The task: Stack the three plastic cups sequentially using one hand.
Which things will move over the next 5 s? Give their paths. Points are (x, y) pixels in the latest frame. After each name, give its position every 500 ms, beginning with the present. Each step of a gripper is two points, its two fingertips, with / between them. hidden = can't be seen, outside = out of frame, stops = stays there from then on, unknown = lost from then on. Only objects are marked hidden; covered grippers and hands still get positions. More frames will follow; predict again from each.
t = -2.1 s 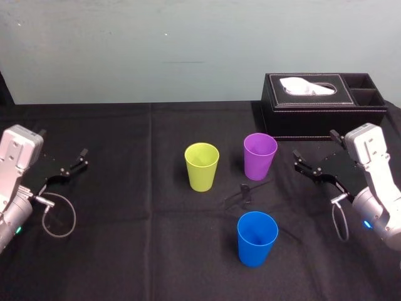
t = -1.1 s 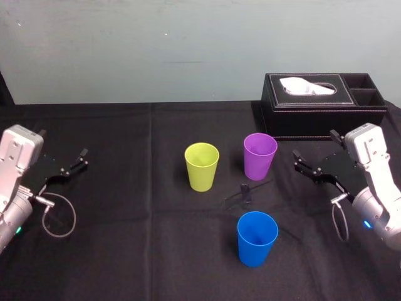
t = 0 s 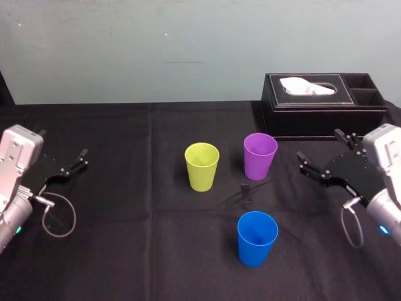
robot's right gripper: (298, 151)/(332, 130) (304, 164)/(337, 139) (300, 204)/(324, 169) (295, 228)/(316, 191) (279, 248)/(298, 211) (270, 257)/(289, 221) (267, 261)/(285, 224) (263, 259)/(281, 224) (257, 257)/(275, 222) (254, 252)/(272, 218) (248, 252)/(266, 219)

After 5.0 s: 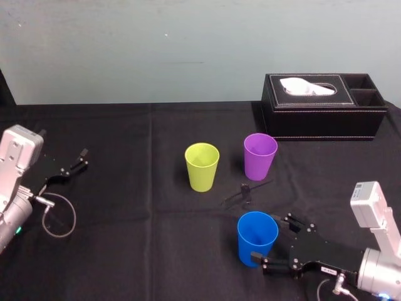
blue plastic cup: (257, 238) (257, 238) (257, 238) (257, 238) (257, 238) (257, 233) (260, 208) (247, 176) (234, 148) (221, 141) (211, 137)
robot's right gripper: (248, 252)/(266, 219) (241, 248)/(260, 215) (241, 246)/(259, 215) (242, 242)/(257, 218) (243, 242)/(256, 219) (243, 238)/(257, 214) (245, 213)/(260, 189) (235, 168)/(252, 147) (218, 149)/(235, 129) (203, 141)/(221, 121) (195, 137)/(213, 118)

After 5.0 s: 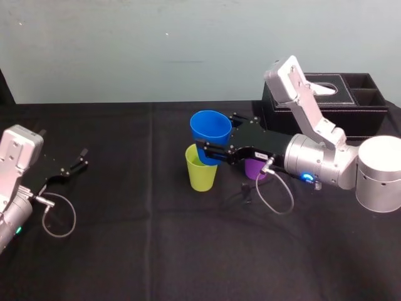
blue plastic cup: (211, 137) (207, 134) (205, 137) (203, 139) (203, 141) (201, 145) (201, 150) (201, 156) (202, 161) stops
robot's right gripper: (195, 137)/(213, 118) (192, 134)/(210, 116) (190, 137)/(207, 119) (188, 139)/(206, 122) (188, 141)/(205, 124) (185, 146)/(202, 128) (185, 146)/(203, 127) (183, 149)/(207, 125) (187, 149)/(210, 124) (219, 147)/(244, 123) (247, 150)/(274, 129)

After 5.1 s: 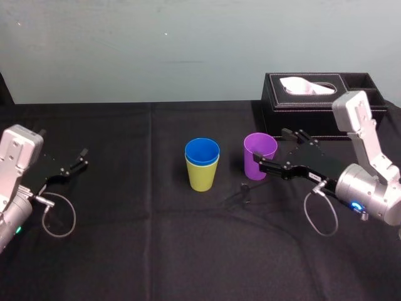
robot's right gripper: (253, 151)/(280, 131) (263, 161)/(290, 143) (259, 168)/(285, 151) (254, 170)/(280, 153) (250, 168)/(275, 151) (247, 165)/(272, 148) (245, 164)/(270, 147) (246, 161)/(272, 144) (244, 159)/(270, 142) (242, 158)/(267, 141) (245, 155)/(264, 143)

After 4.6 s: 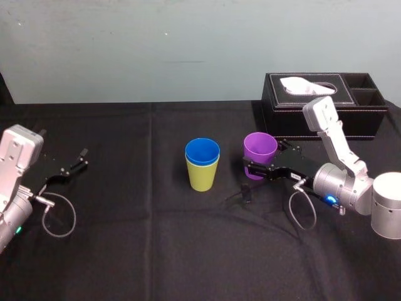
purple plastic cup: (259, 155) (258, 155) (258, 155) (260, 144) (250, 131) (231, 119) (214, 122) (209, 128) (207, 131) (205, 134) (204, 139)
robot's right gripper: (242, 157)/(267, 141) (245, 155)/(264, 143) (245, 155)/(264, 143) (246, 146)/(265, 133) (241, 126)/(261, 112) (215, 121)/(235, 105) (199, 124)/(219, 108) (194, 130)/(214, 114) (191, 133)/(211, 117) (190, 136)/(210, 120) (191, 141)/(209, 126)

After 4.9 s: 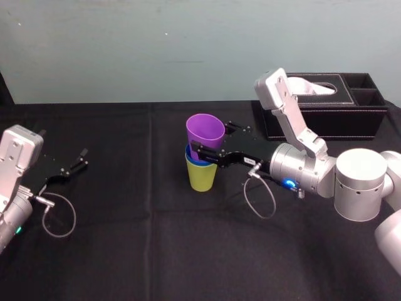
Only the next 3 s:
purple plastic cup: (204, 138) (204, 144) (203, 151) (202, 156) stops
robot's right gripper: (190, 141)/(210, 125) (190, 142)/(209, 126) (188, 145)/(214, 123) (189, 145)/(215, 123) (208, 132)/(236, 112) (238, 123)/(269, 107) (253, 133)/(285, 119)

